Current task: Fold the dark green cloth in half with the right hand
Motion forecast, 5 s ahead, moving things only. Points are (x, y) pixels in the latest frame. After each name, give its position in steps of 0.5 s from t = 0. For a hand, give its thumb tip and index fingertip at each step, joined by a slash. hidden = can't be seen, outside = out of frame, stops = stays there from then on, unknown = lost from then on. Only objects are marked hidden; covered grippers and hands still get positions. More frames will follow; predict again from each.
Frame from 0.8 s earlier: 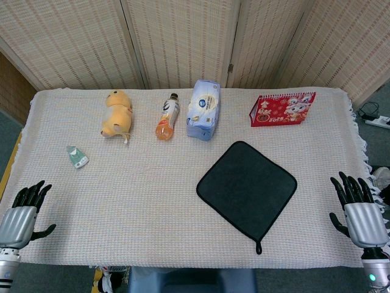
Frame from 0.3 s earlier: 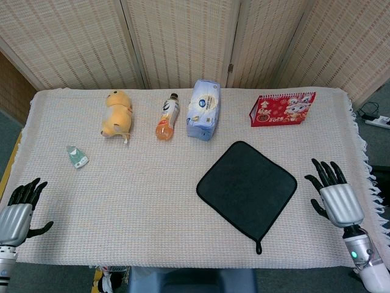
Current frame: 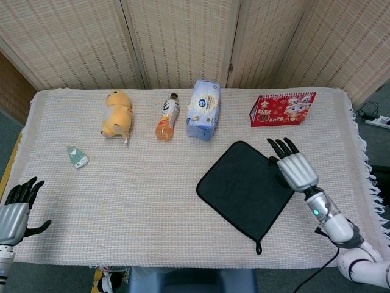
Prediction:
dark green cloth with yellow underside: (247, 190) (247, 190) (247, 190) (247, 190) (247, 191) (248, 191) (251, 193) (257, 196) (260, 199) (263, 200) (264, 201)
left robot hand: (51, 221)/(44, 181) (46, 218)/(37, 178) (42, 217)/(32, 177) (42, 217)/(32, 177) (44, 218)/(34, 178) (45, 219)/(36, 179) (46, 220)/(38, 180) stops
right robot hand: (275, 176)/(269, 158) (227, 154)/(223, 139) (210, 153)/(206, 140) (210, 154)/(207, 142) (213, 156)/(210, 143) (216, 157)/(213, 144) (227, 166)/(224, 154) (244, 181)/(241, 170) (258, 193)/(255, 182) (267, 200)/(263, 186) (280, 211)/(267, 191)

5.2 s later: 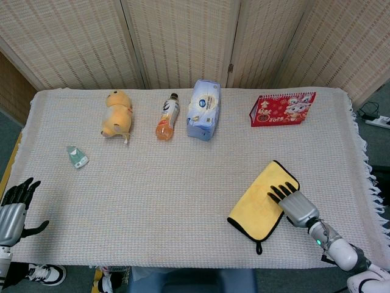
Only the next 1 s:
right robot hand: (287, 217)/(268, 193) (294, 219)/(275, 195) (303, 222)/(288, 201)

